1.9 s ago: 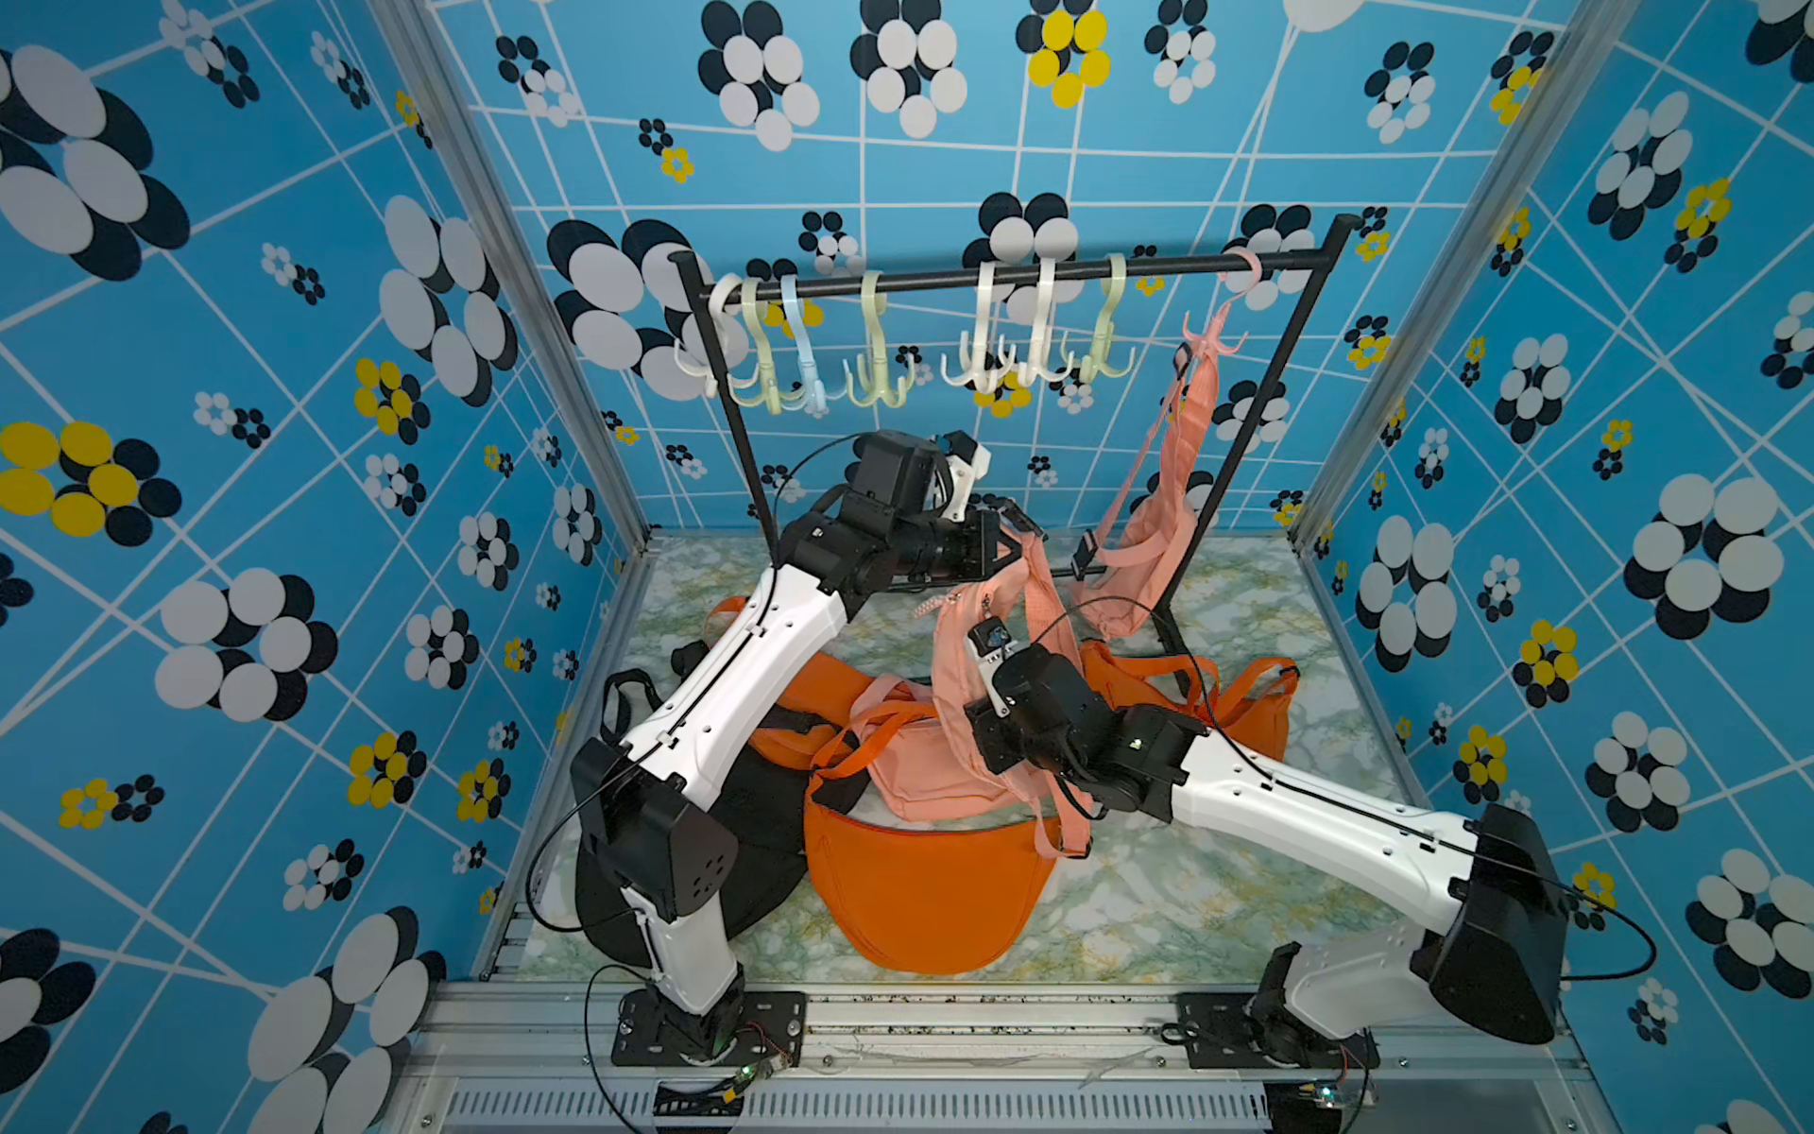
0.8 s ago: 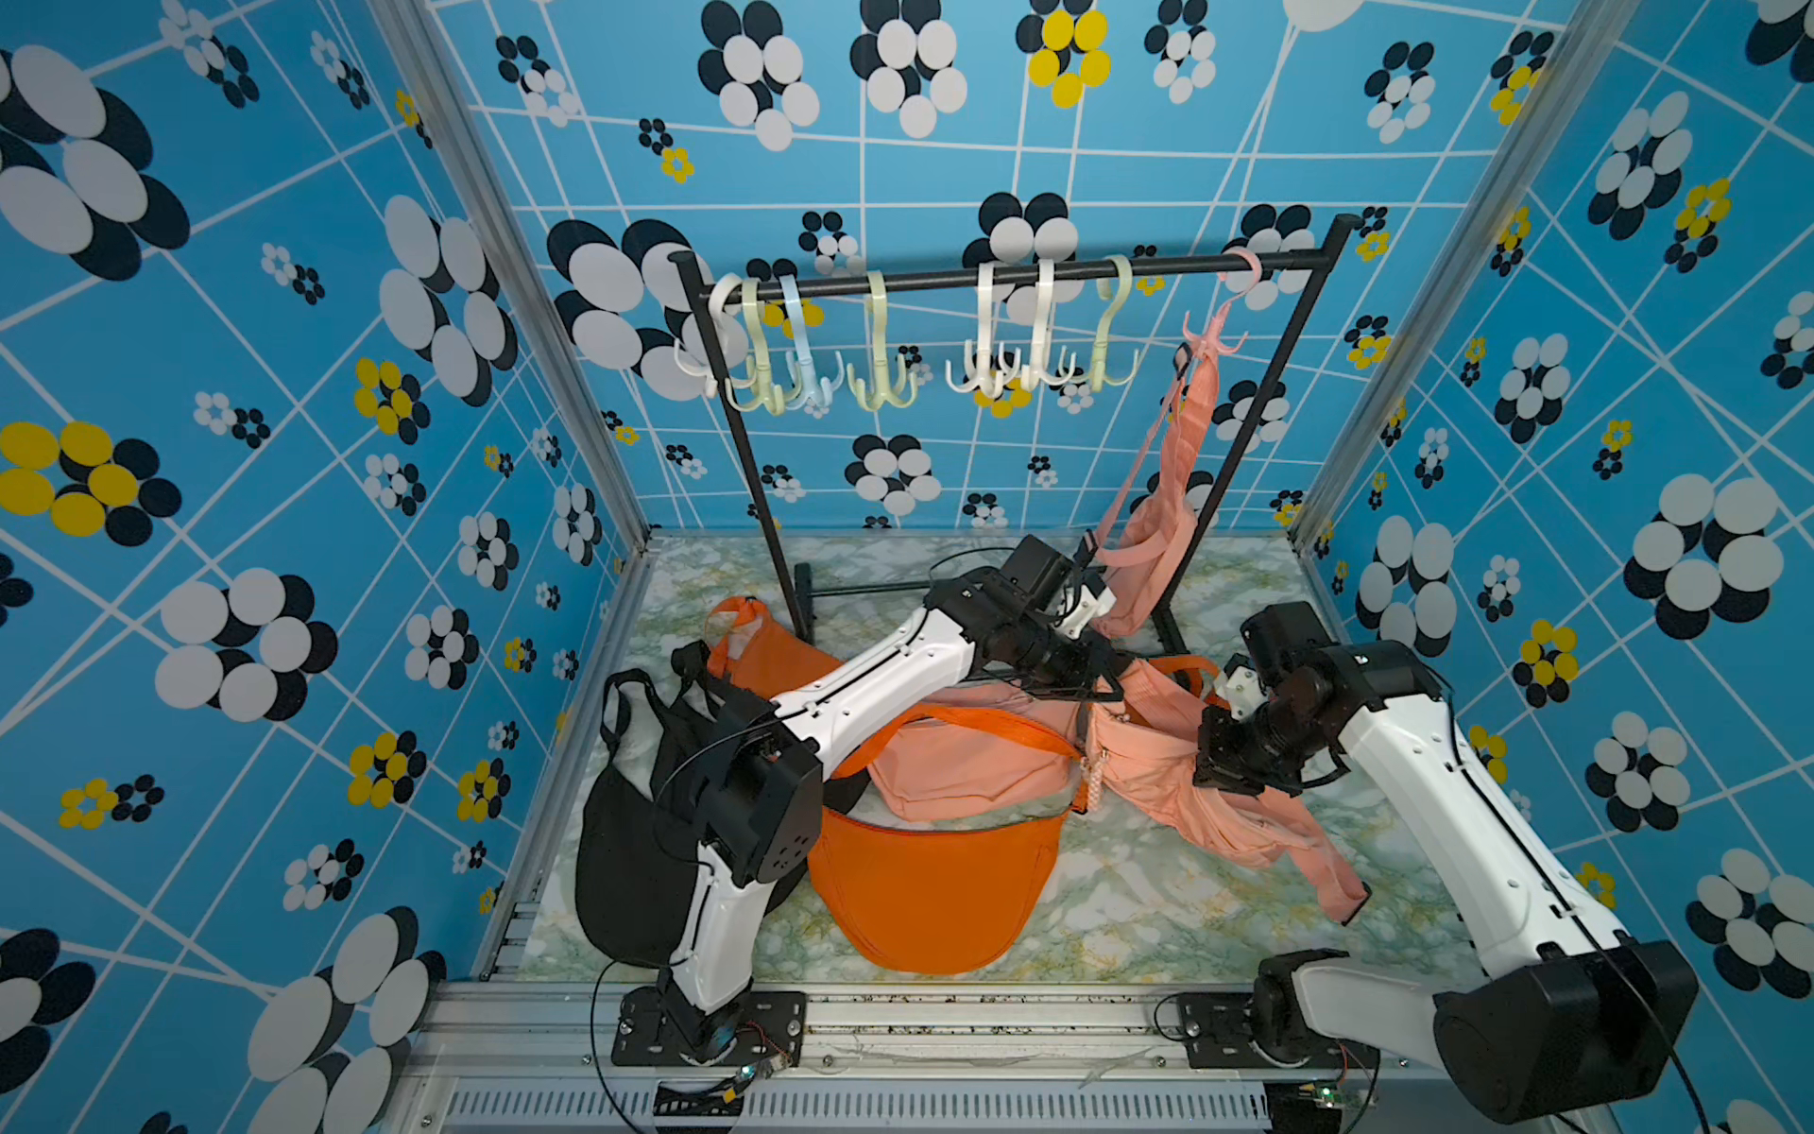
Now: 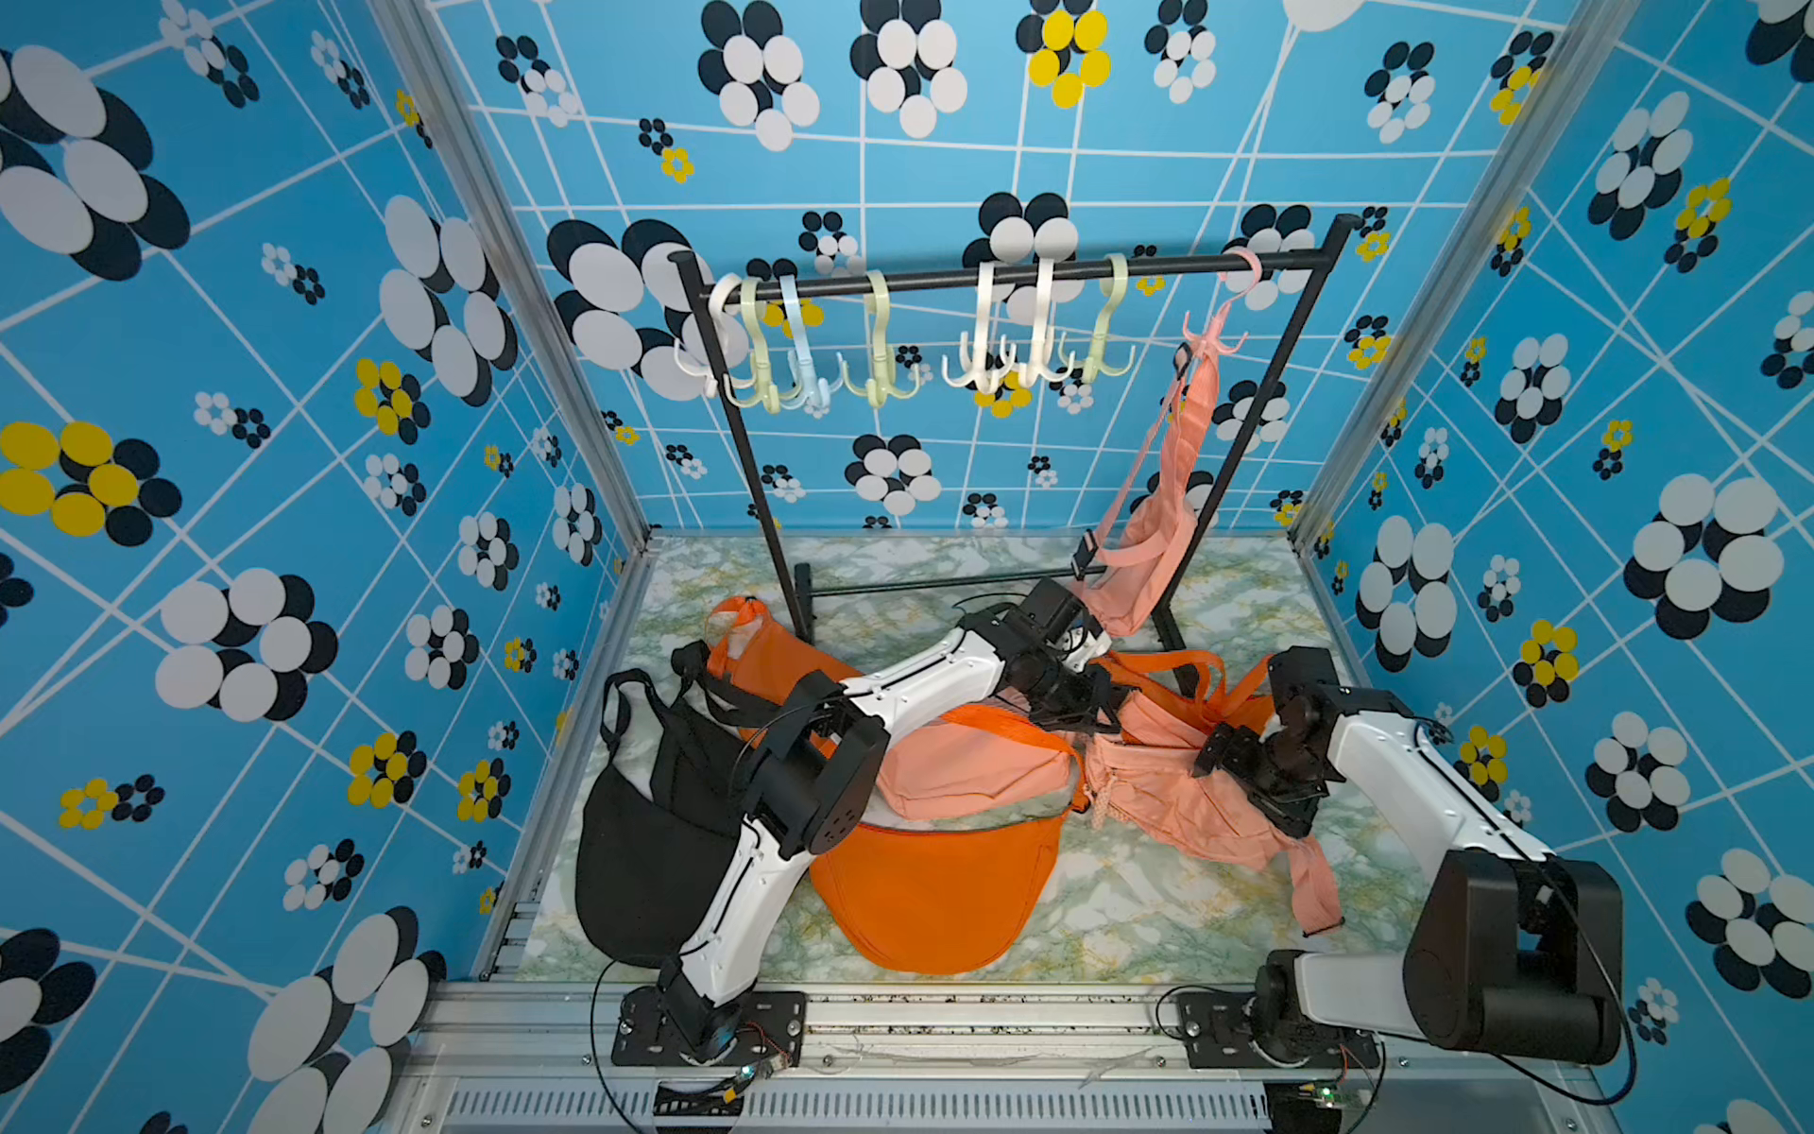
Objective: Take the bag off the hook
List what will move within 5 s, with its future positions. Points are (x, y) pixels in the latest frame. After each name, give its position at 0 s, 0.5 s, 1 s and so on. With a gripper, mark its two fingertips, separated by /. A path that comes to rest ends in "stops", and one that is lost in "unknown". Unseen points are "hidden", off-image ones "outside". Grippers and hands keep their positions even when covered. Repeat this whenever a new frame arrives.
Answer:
pink sling bag: (1190, 788) (1188, 751) (1213, 765) (1187, 798) (1181, 819) (1180, 822) (1150, 822) (1171, 816) (1187, 816) stops
robot's left gripper: (1116, 726)/(1118, 725) (1118, 714)/(1120, 714) (1108, 731)/(1110, 730) (1112, 723)/(1112, 723) (1119, 713)/(1121, 713) (1115, 707)/(1117, 707) (1043, 706)/(1095, 689) (1039, 696)/(1091, 679) (1068, 688)/(1121, 680) (1088, 715)/(1141, 720) (1096, 723)/(1135, 725)
robot's right gripper: (1199, 775)/(1263, 820) (1204, 715)/(1270, 756) (1293, 626)/(1372, 667) (1237, 696)/(1303, 734) (1086, 779)/(1151, 776) (1106, 796)/(1131, 791) (1103, 782)/(1105, 781) (1146, 783)/(1193, 786) (1210, 736)/(1269, 753) (1195, 851)/(1266, 885) (1195, 739)/(1238, 756)

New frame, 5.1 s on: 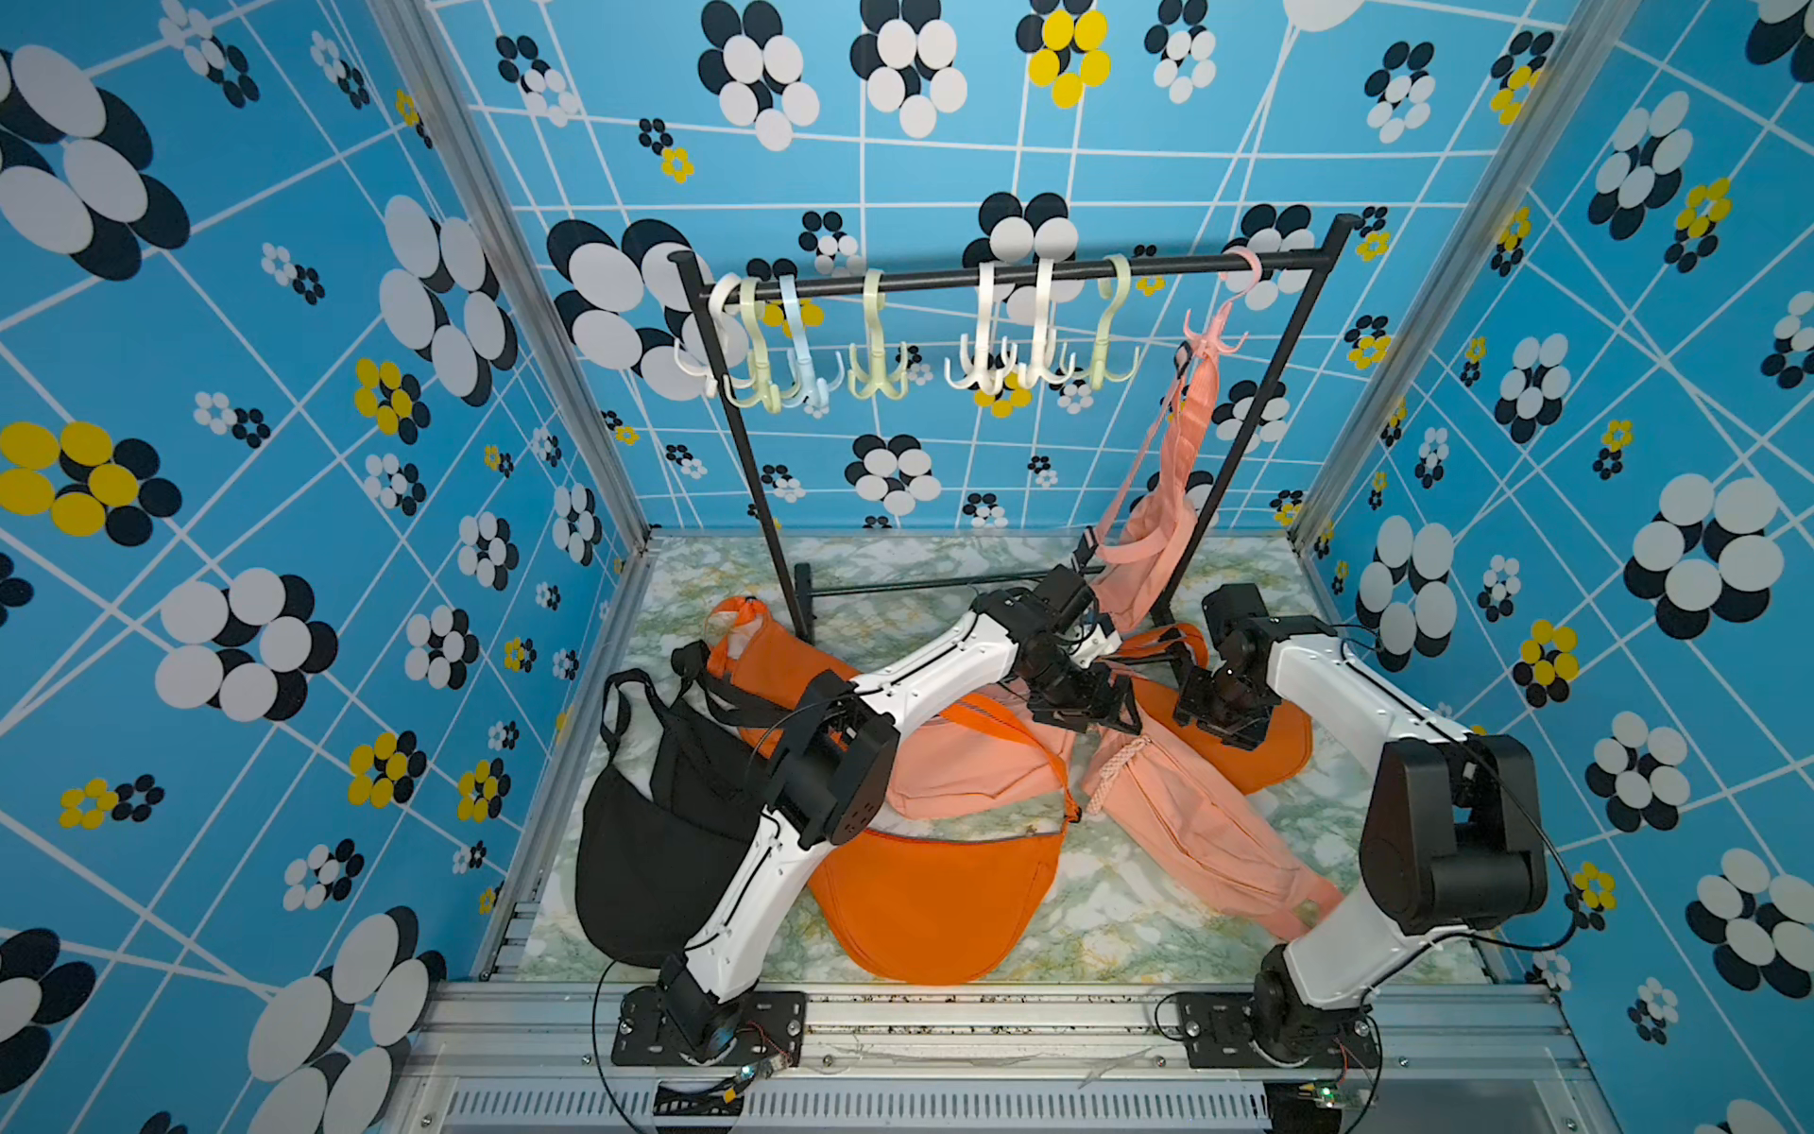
pink sling bag: (1190, 816) (1196, 822) (1196, 822) (1180, 821) (1181, 803) (1228, 745) (1208, 766) stops
robot's left gripper: (1092, 724)/(1140, 726) (1098, 725)/(1156, 733) (1134, 735)/(1134, 736) (1099, 736)/(1099, 736) (1105, 735)/(1105, 735) (1142, 725)/(1143, 725) (1088, 689)/(1138, 686) (1059, 602)/(1121, 610) (1066, 562)/(1117, 576) (1086, 557)/(1099, 561) (1074, 542)/(1080, 543)
robot's right gripper: (1183, 722)/(1223, 739) (1218, 700)/(1289, 724) (1293, 801)/(1377, 855) (1240, 852)/(1302, 911) (1261, 828)/(1264, 831) (1316, 691)/(1319, 693) (1285, 699)/(1335, 738) (1281, 629)/(1336, 663) (1222, 612)/(1272, 634) (1212, 634)/(1261, 656) (1205, 626)/(1253, 648)

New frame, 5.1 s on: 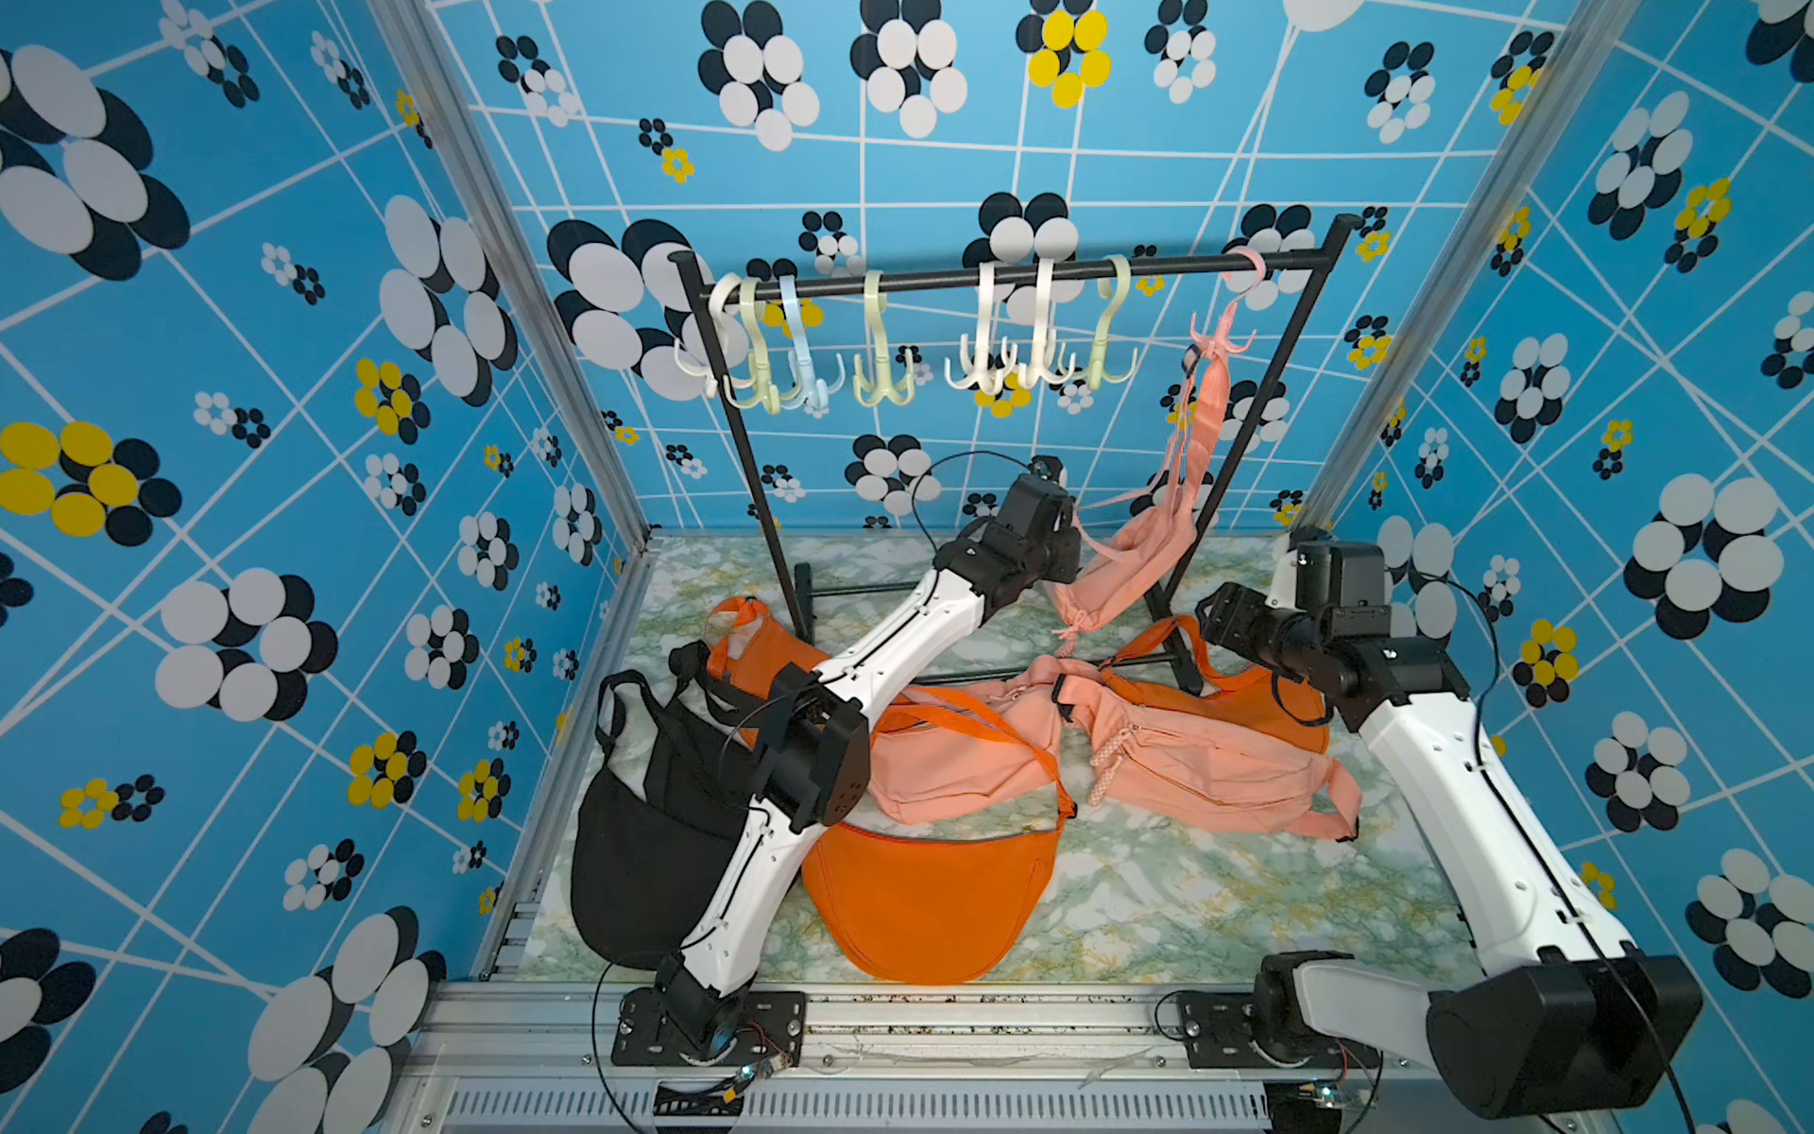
pink sling bag: (1139, 544) (1097, 548) (1054, 551) (1051, 547) (1101, 552) (1166, 646) (1198, 845) (1195, 863) (1193, 844) stops
pink plastic hook: (1227, 318) (1201, 318) (1175, 318) (1161, 319) stops
robot's left gripper: (1059, 534)/(1066, 535) (981, 531)/(987, 530) (927, 534)/(934, 534) (938, 547)/(944, 546) (1021, 519)/(1028, 519) (1070, 600)/(1076, 602) (1127, 798)/(1132, 802) (1116, 752)/(1121, 753) (1098, 713)/(1124, 716) (1064, 640)/(1109, 644) (1002, 608)/(1041, 605)
robot's right gripper: (1198, 607)/(1246, 628) (1099, 511)/(1147, 524) (1139, 430)/(1192, 440) (1128, 419)/(1130, 420) (1229, 338)/(1230, 339) (1346, 519)/(1348, 520) (1352, 750)/(1354, 751) (1340, 755)/(1351, 760) (1321, 720)/(1383, 749) (1308, 681)/(1369, 711) (1146, 805)/(1148, 805)

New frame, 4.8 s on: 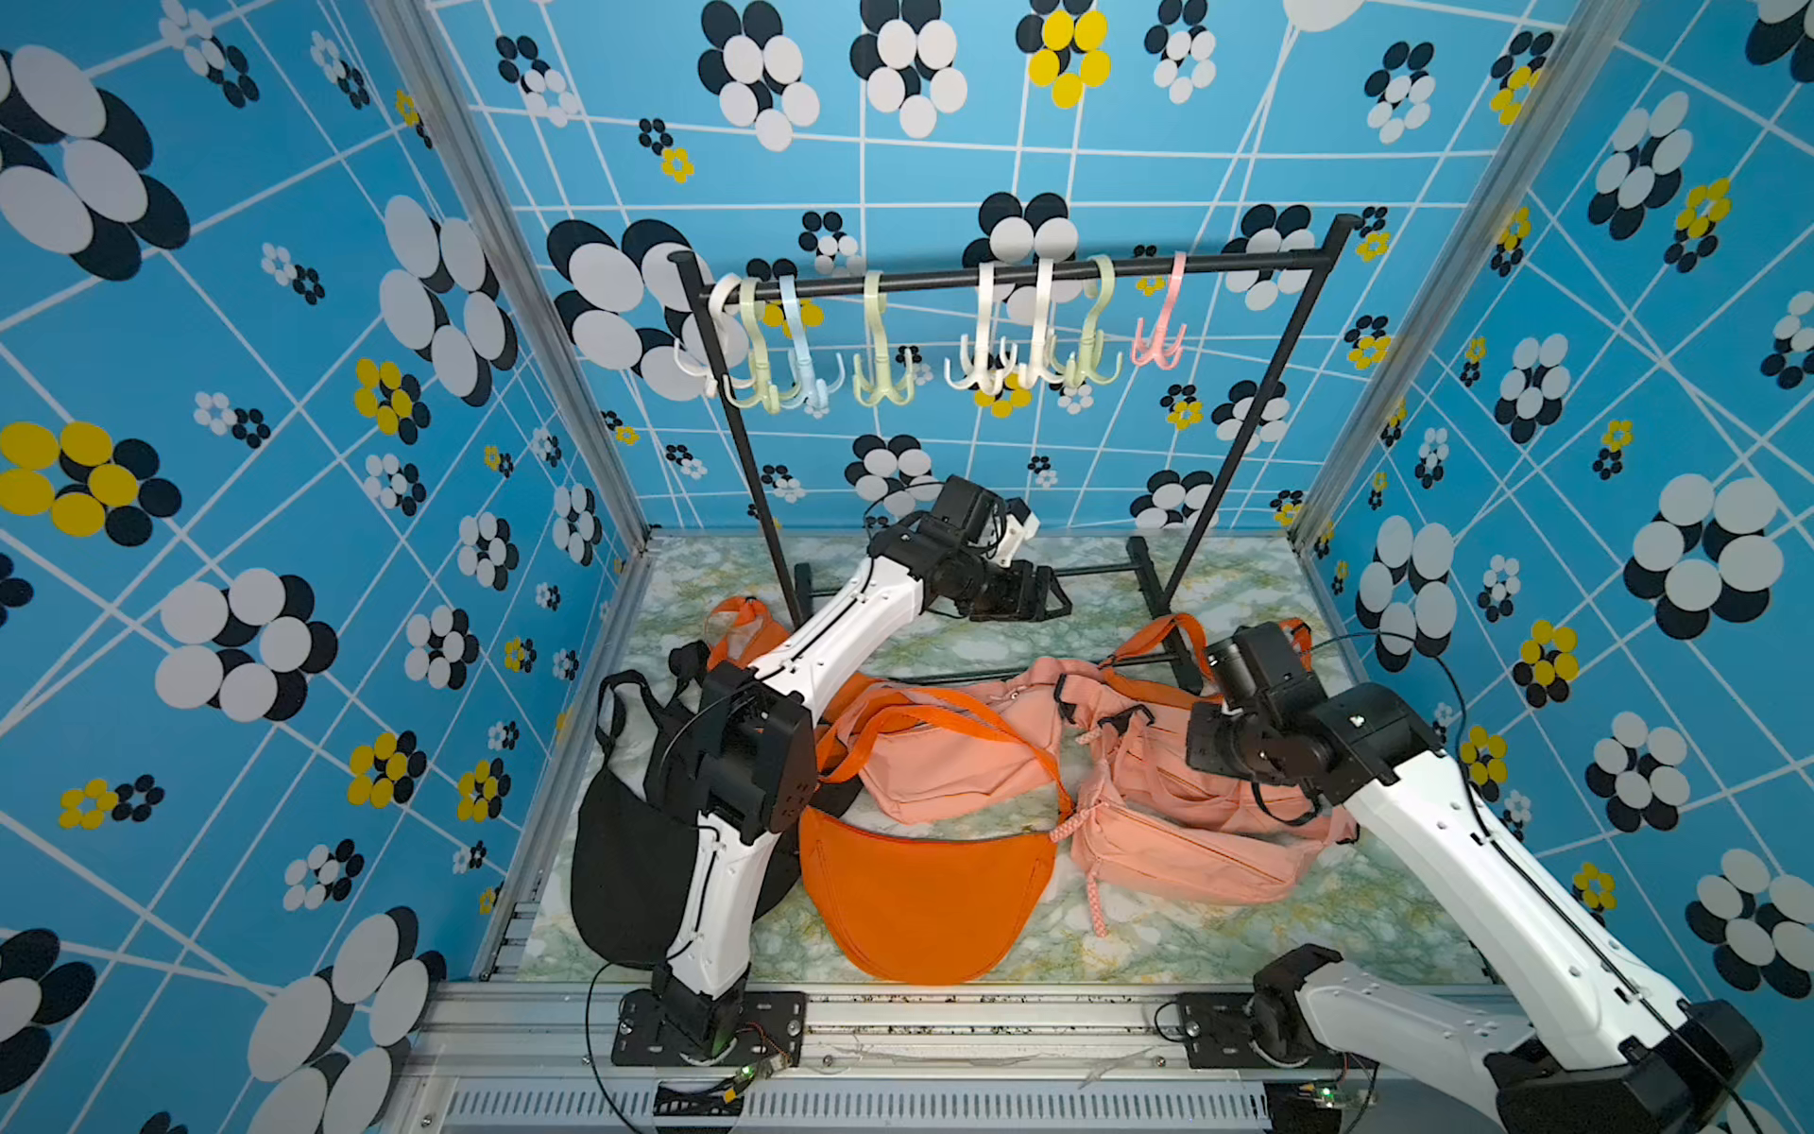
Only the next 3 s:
robot's left gripper: (1028, 605)/(1069, 605) (990, 613)/(1030, 609) (960, 630)/(1010, 626) (807, 591)/(870, 583) (723, 688)/(796, 683) stops
robot's right gripper: (1203, 743)/(1216, 745) (1164, 827)/(1166, 828) (1173, 820)/(1175, 820) (1211, 631)/(1297, 656) (1158, 674)/(1235, 675) (1167, 676)/(1241, 677) (1185, 676)/(1254, 683)

